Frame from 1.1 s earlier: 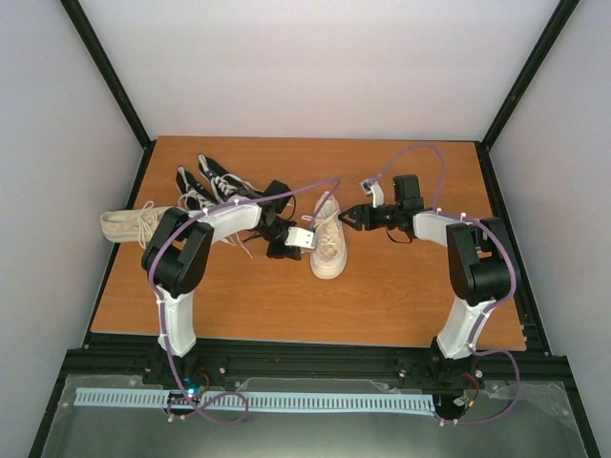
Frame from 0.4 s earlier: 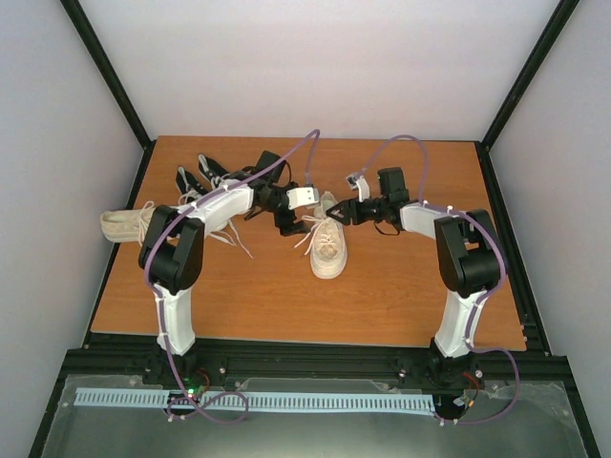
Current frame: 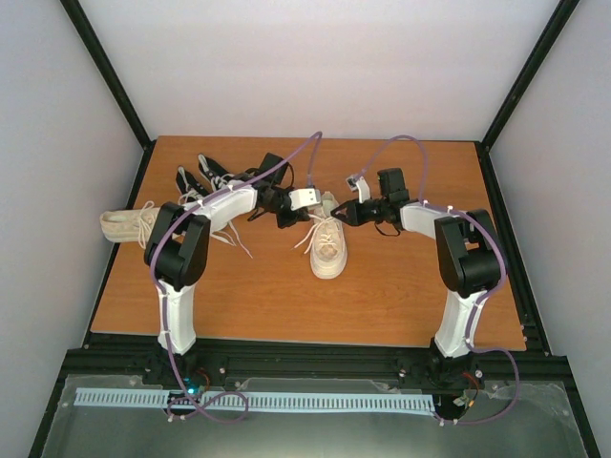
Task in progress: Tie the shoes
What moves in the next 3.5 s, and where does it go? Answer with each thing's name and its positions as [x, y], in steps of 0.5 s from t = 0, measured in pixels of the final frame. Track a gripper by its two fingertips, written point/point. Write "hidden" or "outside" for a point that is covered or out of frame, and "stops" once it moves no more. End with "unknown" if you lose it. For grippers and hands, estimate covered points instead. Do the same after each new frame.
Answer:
robot's left gripper: [309, 218]/[309, 220] [306, 223]/[306, 223] [307, 223]/[307, 224] [291, 199]/[290, 233] [193, 145]/[227, 164] [184, 182]/[220, 197] [206, 192]/[238, 206] [198, 214]/[231, 223]
robot's right gripper: [331, 214]/[333, 213] [336, 223]/[336, 223] [338, 226]/[341, 225] [339, 211]/[353, 207] [326, 207]/[344, 203] [329, 211]/[335, 210] [333, 198]/[351, 196] [424, 213]/[455, 224]

